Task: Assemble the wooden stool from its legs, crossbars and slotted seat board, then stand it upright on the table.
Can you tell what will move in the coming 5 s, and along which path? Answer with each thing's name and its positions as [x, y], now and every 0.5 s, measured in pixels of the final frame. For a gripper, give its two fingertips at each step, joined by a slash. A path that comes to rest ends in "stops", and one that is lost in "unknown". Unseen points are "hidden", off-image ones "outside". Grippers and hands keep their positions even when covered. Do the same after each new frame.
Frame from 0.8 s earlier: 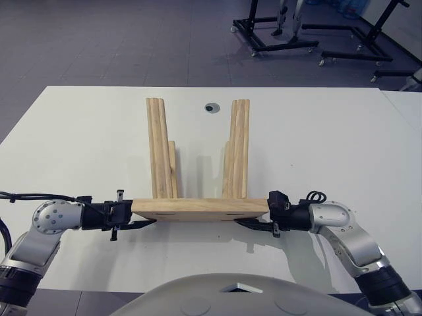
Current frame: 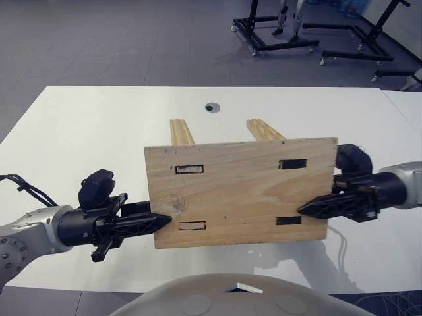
wooden stool: [238, 186] [249, 185] [243, 174] [246, 174] [258, 184] [264, 192] [256, 191] [228, 166] [219, 129] [234, 127] [250, 132]
left gripper: [172, 219]/[168, 205] [161, 187]/[155, 182] [142, 166]/[140, 161] [135, 176]/[132, 159] [145, 195]/[140, 171] [159, 202]/[153, 177] [166, 202]/[159, 177] [171, 195]/[165, 171] [177, 184]/[170, 163] [185, 179]/[179, 159] [189, 179]/[182, 159]
right gripper: [297, 210]/[300, 201] [314, 197]/[314, 198] [301, 161]/[302, 168] [304, 161]/[305, 171] [344, 208]/[321, 213] [353, 259]/[315, 254] [323, 269]/[297, 261] [251, 216]/[249, 199] [240, 142]/[249, 127] [240, 139]/[249, 125] [255, 143]/[262, 129]

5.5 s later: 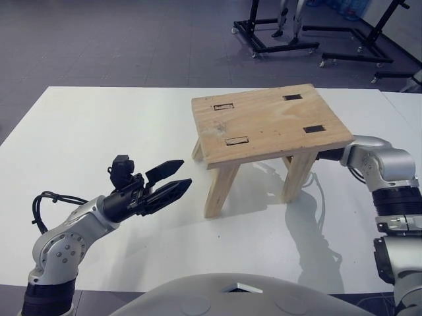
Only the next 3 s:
wooden stool: [265, 139] [262, 150] [262, 140] [259, 144] [251, 142] [252, 156] [251, 157]
right gripper: [273, 149]/[277, 134] [271, 155]/[274, 140] [264, 153]/[268, 139] [256, 157]/[263, 144] [272, 156]/[278, 145] [290, 173]/[295, 165] [293, 222]/[300, 218]

